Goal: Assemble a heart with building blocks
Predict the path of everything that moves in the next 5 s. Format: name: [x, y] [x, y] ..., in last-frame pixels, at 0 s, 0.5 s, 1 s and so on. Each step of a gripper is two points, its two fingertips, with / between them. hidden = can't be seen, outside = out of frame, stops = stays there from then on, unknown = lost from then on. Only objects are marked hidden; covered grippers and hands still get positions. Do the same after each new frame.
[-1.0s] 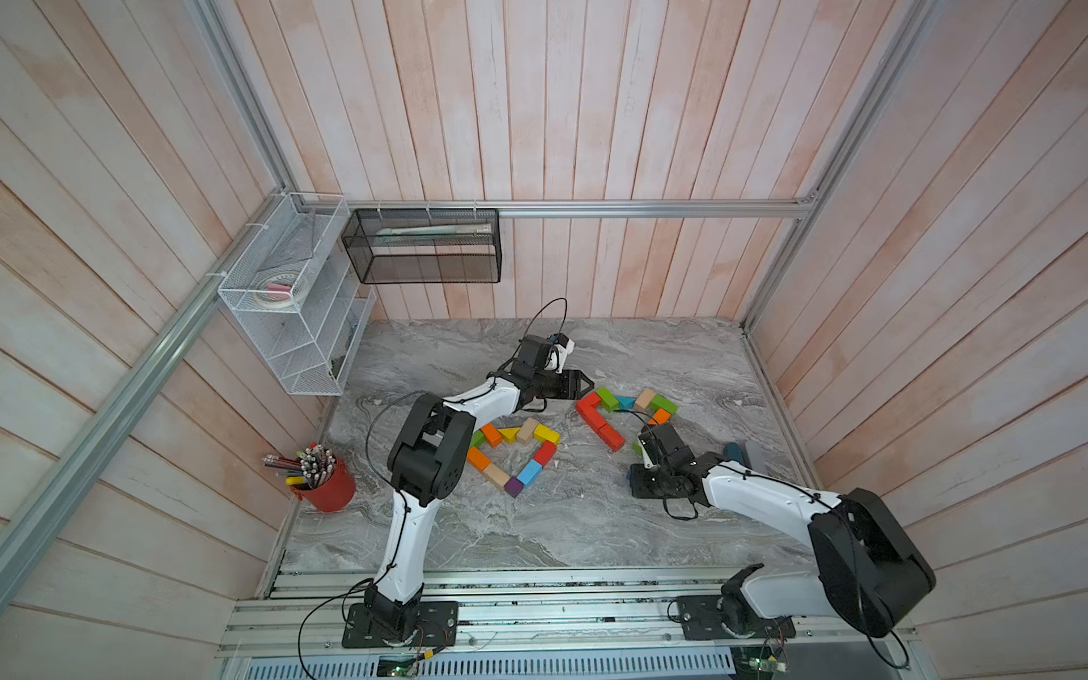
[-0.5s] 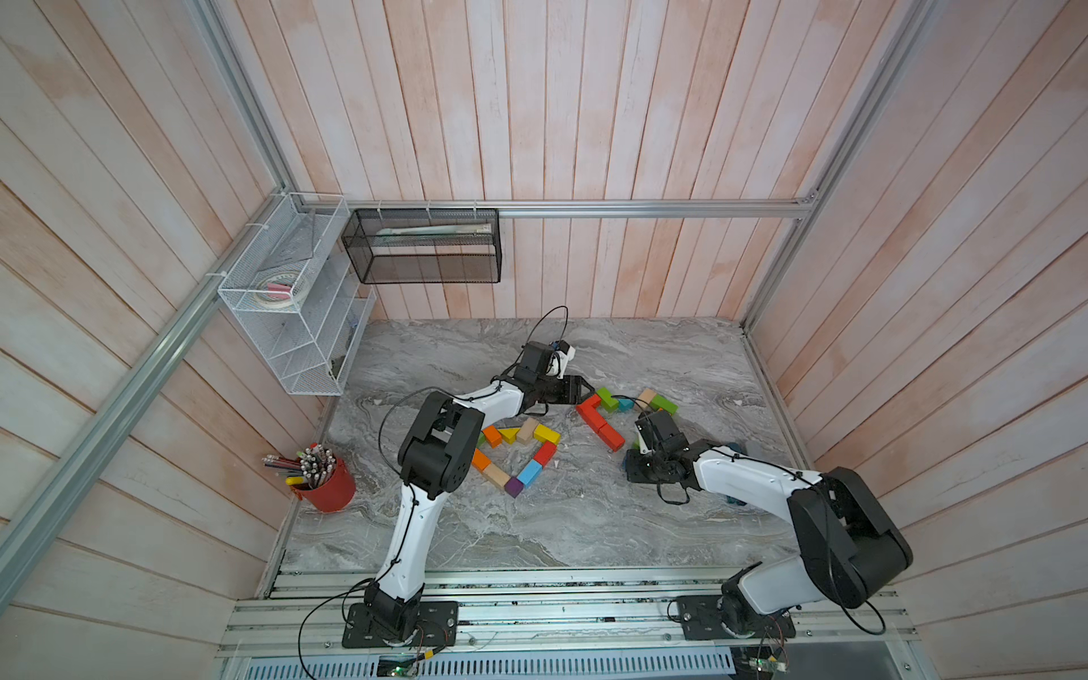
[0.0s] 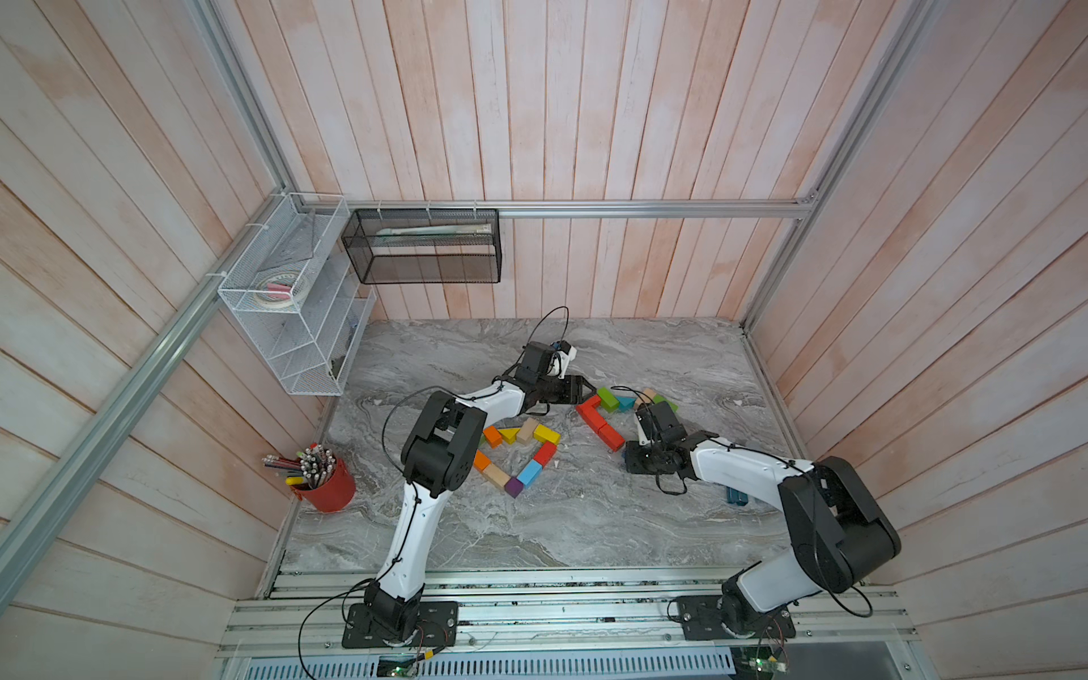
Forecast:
robot's right gripper: [627, 460]/[636, 461] [626, 454]/[636, 455] [626, 453]/[635, 453] [613, 450]/[622, 450] [602, 448]/[611, 448] [605, 446]/[613, 446] [608, 445]/[616, 445] [636, 442]/[643, 442] [656, 452]/[661, 453] [659, 445]/[663, 446] [659, 442]/[662, 442]

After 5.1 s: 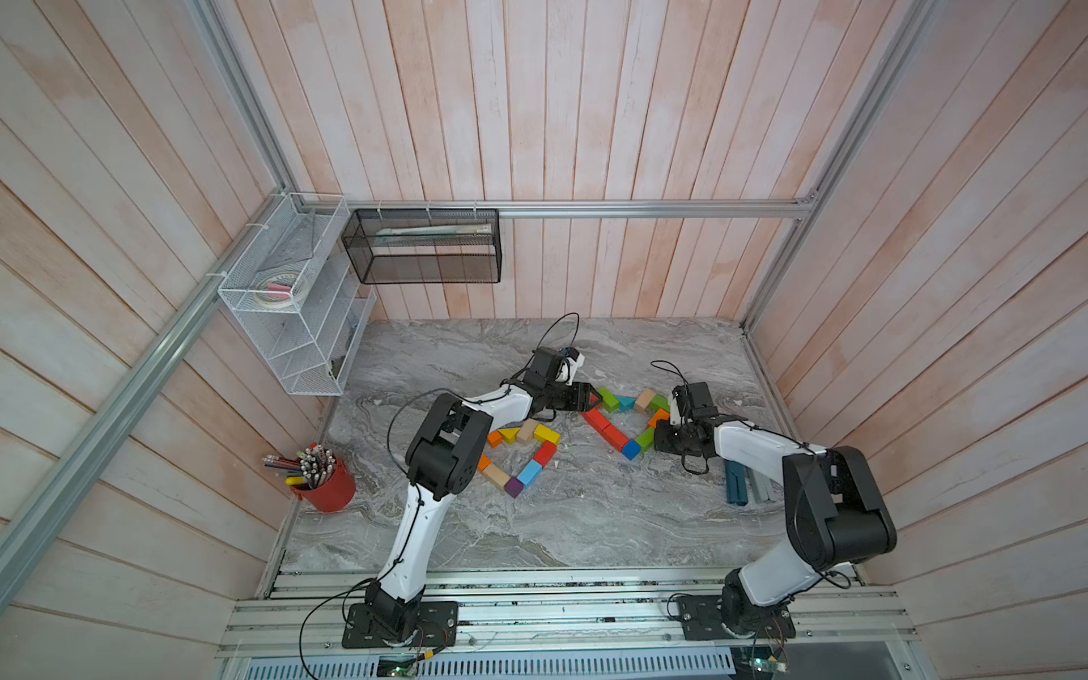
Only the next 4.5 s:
robot's left gripper: [585, 399]/[602, 399] [584, 399]/[602, 399] [580, 397]/[598, 397] [581, 396]/[598, 396] [574, 384]/[592, 383] [536, 346]/[563, 347] [429, 377]/[468, 371] [391, 413]/[434, 405] stops
robot's right gripper: [659, 441]/[662, 441] [656, 439]/[660, 439] [653, 442]/[656, 443] [649, 443]/[653, 443] [656, 429]/[661, 430] [676, 386]/[714, 395] [708, 408]/[750, 423] stops

